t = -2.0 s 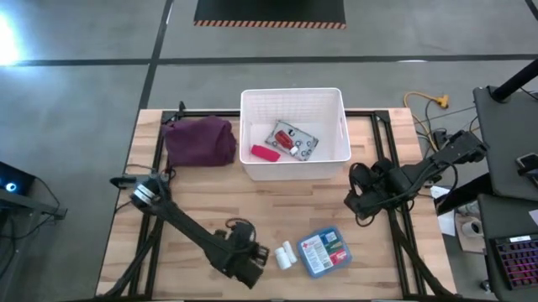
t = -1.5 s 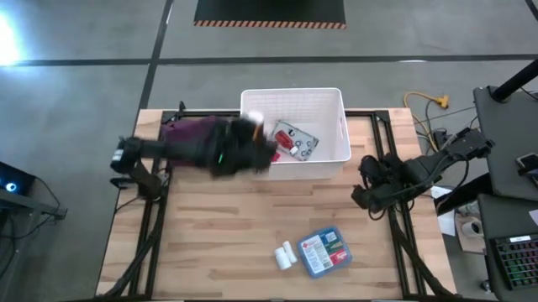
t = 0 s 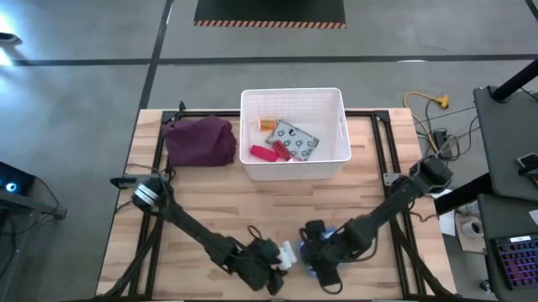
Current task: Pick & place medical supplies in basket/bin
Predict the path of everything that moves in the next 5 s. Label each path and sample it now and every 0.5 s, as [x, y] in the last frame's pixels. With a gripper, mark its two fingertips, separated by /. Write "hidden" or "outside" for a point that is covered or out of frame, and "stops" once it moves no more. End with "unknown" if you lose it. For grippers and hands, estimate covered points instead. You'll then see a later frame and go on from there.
white pill bottle: [282, 258] [276, 254] [268, 255] [266, 202] [264, 150] [272, 138] [280, 138] stops
robot's left gripper: [282, 263]/[287, 273] [268, 253]/[279, 262] [263, 260]/[277, 262] [252, 245]/[261, 248] [262, 164]/[271, 169] [268, 108]/[280, 112] [264, 160]/[276, 174] [257, 222]/[266, 232] [245, 234]/[252, 241] [251, 238]/[256, 246] [285, 247]/[285, 249]
robot's right gripper: [310, 268]/[305, 246] [306, 265]/[302, 245] [303, 260]/[300, 240] [309, 241]/[308, 222] [329, 196]/[338, 178] [334, 205]/[343, 188] [331, 233]/[334, 213] [316, 254]/[314, 234] [292, 256]/[296, 238] [333, 244]/[336, 226] [352, 235]/[358, 229]

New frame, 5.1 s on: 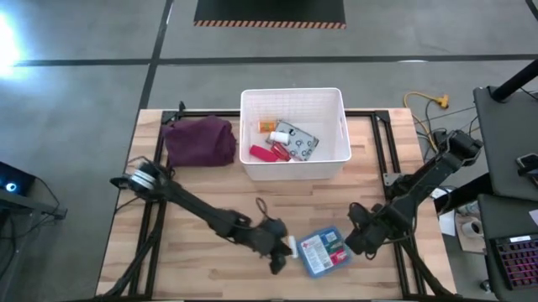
blue first aid kit: [324, 252] [324, 252] [322, 253] [318, 252] [307, 255] [300, 247] [303, 246] [307, 246] [307, 246] [310, 243] [305, 244]
robot's left gripper: [292, 252]/[292, 252] [306, 262]/[306, 262] [304, 256]/[304, 256] [292, 255]/[292, 255] [287, 254]/[287, 254] [286, 254]/[286, 254] [279, 256]/[279, 256] [278, 258]/[278, 258] [289, 268]/[289, 268] [294, 261]/[294, 261] [294, 251]/[294, 251]
robot's right gripper: [354, 235]/[358, 230] [358, 237]/[358, 236] [343, 252]/[346, 248] [337, 253]/[340, 247] [325, 259]/[327, 252] [305, 246]/[308, 237] [299, 252]/[303, 238] [324, 235]/[333, 222] [339, 234]/[348, 229] [340, 233]/[346, 230] [338, 234]/[343, 232]

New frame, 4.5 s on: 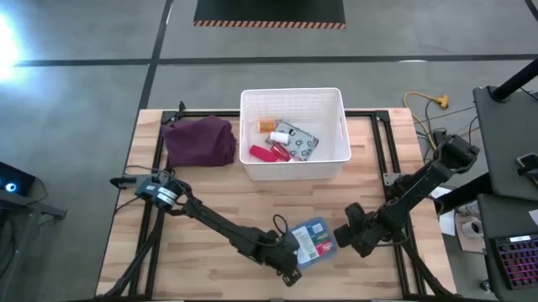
blue first aid kit: [310, 243] [305, 244] [300, 245] [297, 245] [297, 244] [298, 243] [299, 241] [301, 241] [305, 238] [301, 233] [310, 131]
robot's left gripper: [294, 261]/[294, 261] [294, 251]/[294, 251] [286, 256]/[286, 256] [286, 256]/[286, 256] [287, 256]/[287, 256] [288, 255]/[288, 255] [289, 252]/[289, 252] [288, 252]/[288, 252] [283, 253]/[283, 253] [256, 222]/[256, 222] [239, 219]/[239, 219]
robot's right gripper: [340, 233]/[346, 230] [338, 234]/[343, 232] [326, 236]/[331, 233] [311, 241]/[314, 237] [301, 251]/[306, 244] [299, 245]/[309, 235] [296, 237]/[309, 229] [291, 238]/[305, 233] [298, 240]/[311, 232] [298, 235]/[304, 230] [309, 136]/[316, 135]

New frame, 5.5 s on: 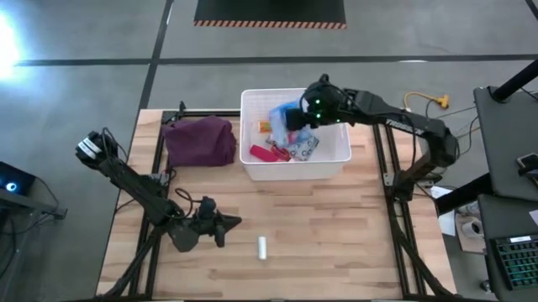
white pill bottle: [280, 138] [271, 139] [266, 142] [264, 142] [264, 142] [264, 142] [264, 142] hidden hidden hidden hidden
blue first aid kit: [291, 124] [302, 136] [311, 146] stops
robot's left gripper: [241, 219]/[241, 219] [241, 219]/[242, 221] [248, 230]/[253, 234] [264, 245]/[271, 247] [261, 242]/[269, 244] [256, 244]/[269, 248] [256, 250]/[268, 254] [261, 243]/[262, 244] [276, 154]/[278, 156] [262, 112]/[275, 118] [269, 140]/[280, 150]
robot's right gripper: [290, 119]/[299, 119] [309, 131]/[322, 127] [338, 176]/[354, 167] [346, 197]/[360, 185] [351, 203]/[364, 189] [354, 199]/[367, 186] [353, 199]/[366, 186] [352, 198]/[366, 185] [351, 196]/[366, 184] [351, 195]/[366, 185] [348, 198]/[360, 185]

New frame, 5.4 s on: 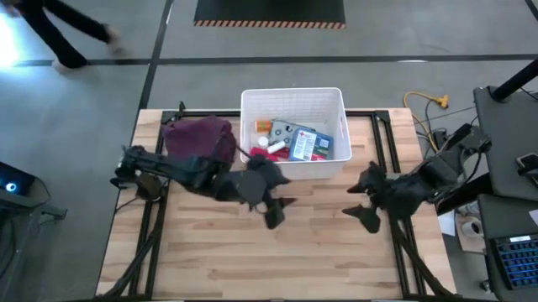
robot's left gripper: [288, 182]/[295, 198] [274, 193]/[269, 208] [219, 176]/[212, 190] [208, 179]/[203, 191] [209, 172]/[205, 183] [213, 176]/[212, 187] [218, 180]/[217, 192] [220, 184]/[220, 195] stops
robot's right gripper: [342, 210]/[347, 192] [358, 205]/[352, 190] [386, 179]/[375, 163] [369, 184]/[361, 168] [359, 188]/[353, 173] [347, 194]/[345, 177] [346, 195]/[344, 178] [343, 190]/[341, 173] [350, 204]/[341, 187] stops

